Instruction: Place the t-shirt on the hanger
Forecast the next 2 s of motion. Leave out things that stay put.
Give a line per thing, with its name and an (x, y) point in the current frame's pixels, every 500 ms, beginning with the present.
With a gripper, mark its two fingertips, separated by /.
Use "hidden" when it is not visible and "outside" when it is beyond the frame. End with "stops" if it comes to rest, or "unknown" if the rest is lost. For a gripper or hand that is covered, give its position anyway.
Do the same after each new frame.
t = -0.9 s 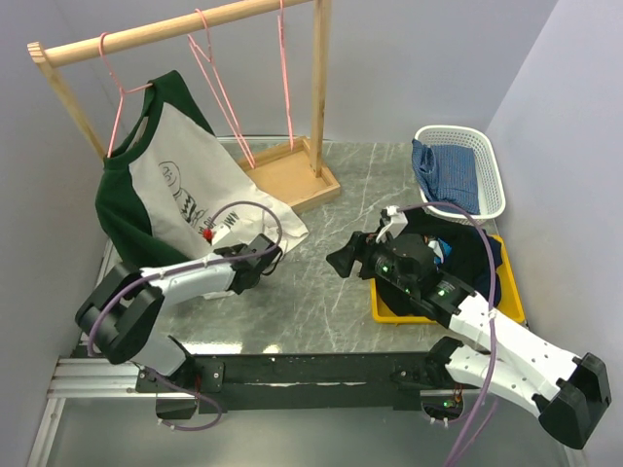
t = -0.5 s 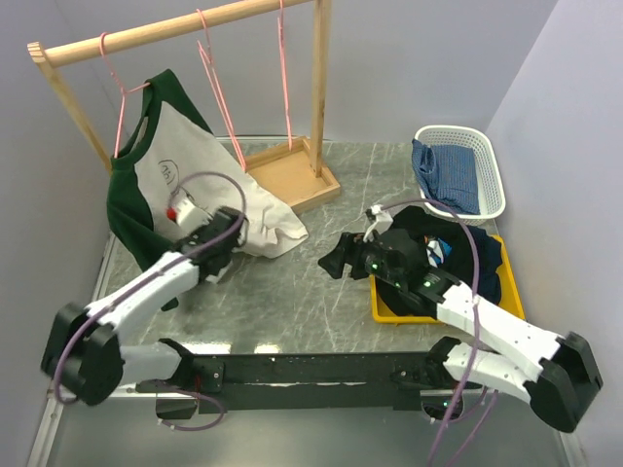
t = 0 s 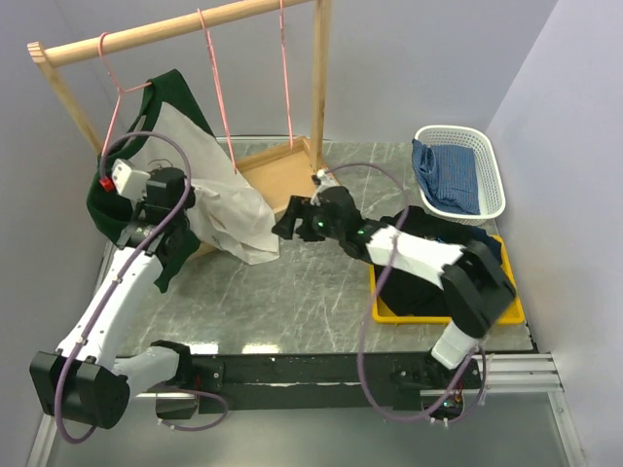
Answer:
green and grey t-shirt: (175, 185) (167, 178) (160, 176) stops
robot's left gripper: (178, 187)/(178, 187) (167, 167)/(167, 167) (164, 165)/(164, 165) (178, 195)/(185, 187) (192, 214)/(217, 194)
robot's right gripper: (273, 230)/(295, 231) (243, 243)/(265, 245) (216, 242)/(216, 242) (199, 194)/(200, 194) (227, 213)/(246, 218)

